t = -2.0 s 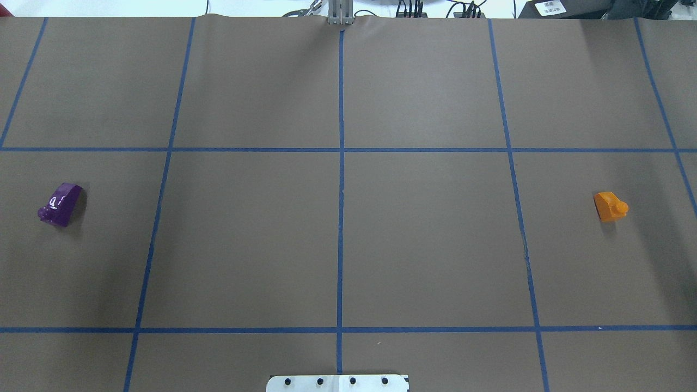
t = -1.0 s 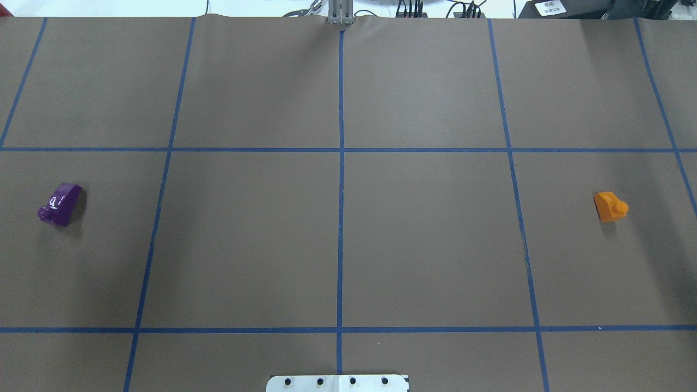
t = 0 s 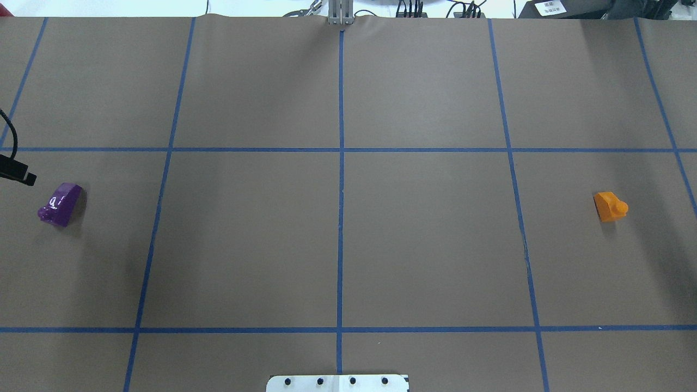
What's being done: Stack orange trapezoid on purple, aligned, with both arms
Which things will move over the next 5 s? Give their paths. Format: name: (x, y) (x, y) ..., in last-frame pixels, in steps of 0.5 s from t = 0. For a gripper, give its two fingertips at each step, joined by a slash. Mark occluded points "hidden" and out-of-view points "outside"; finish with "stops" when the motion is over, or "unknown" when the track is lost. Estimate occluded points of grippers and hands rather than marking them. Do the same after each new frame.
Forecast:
purple trapezoid block: (61, 205) (61, 205) (61, 205) (62, 204) (66, 202) (72, 198) (130, 160) (211, 156) (276, 159) (339, 162) (343, 167)
robot's left gripper: outside/(33, 180) (16, 199)/(57, 205) (26, 206)/(65, 213) (35, 208)/(69, 215) (50, 212)/(64, 214) (61, 205)/(75, 208) (123, 166)/(138, 169) (244, 162)/(258, 168) (319, 165)/(333, 171) (332, 166)/(344, 173) (323, 159)/(352, 178)

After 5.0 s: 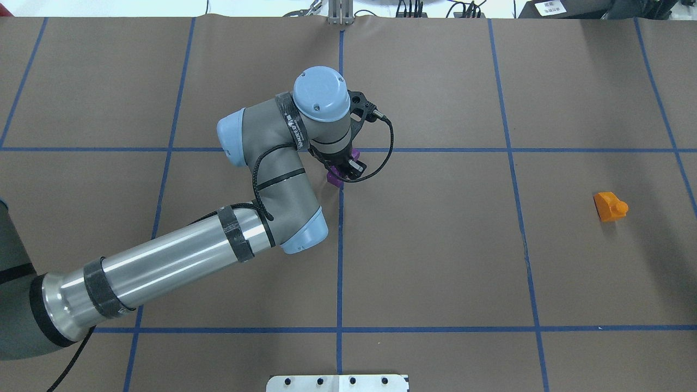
orange trapezoid block: (610, 207) (610, 207) (610, 207) (610, 207) (610, 207) (610, 207) (610, 207) (608, 200) (590, 173) (514, 138) (408, 130)
robot's left gripper: (324, 160)/(351, 178) (314, 126)/(350, 142) (263, 89)/(307, 103) (173, 84)/(217, 103) (152, 85)/(195, 105) (148, 85)/(190, 107) (147, 86)/(189, 107) (143, 85)/(185, 107) (83, 71)/(124, 97) (5, 77)/(47, 104) outside/(27, 119)
robot's right gripper: outside outside (640, 153)/(681, 150) (615, 191)/(653, 188) (600, 209)/(638, 205) (596, 210)/(632, 206) (596, 211)/(627, 208) (601, 207)/(614, 205) (579, 175)/(593, 176) (477, 135)/(493, 140) (374, 126)/(388, 134)

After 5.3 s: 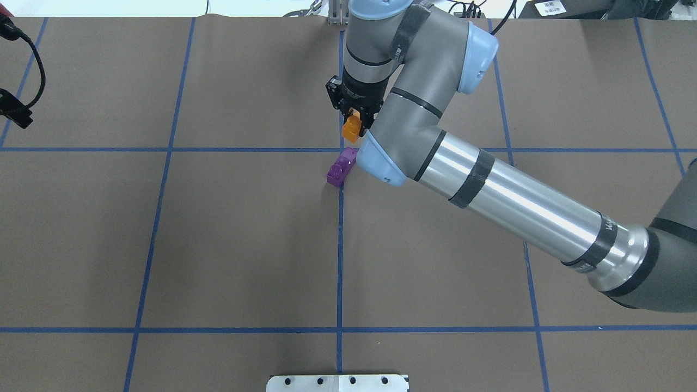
orange trapezoid block: (353, 125) (336, 138) (330, 152) (334, 154) (339, 156) stops
robot's right gripper: (350, 126)/(364, 134) (329, 141)/(342, 148) (327, 152)/(340, 159) (333, 154)/(346, 161) (335, 155)/(348, 162) (334, 156)/(347, 163) stops

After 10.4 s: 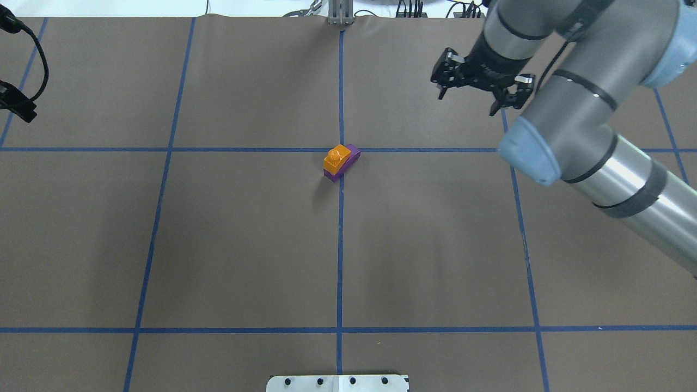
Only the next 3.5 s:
robot's left gripper: outside/(29, 116) outside/(12, 113) outside outside outside outside stops
robot's right gripper: (444, 98)/(490, 113) (583, 103)/(630, 103) (683, 128)/outside outside outside outside stops

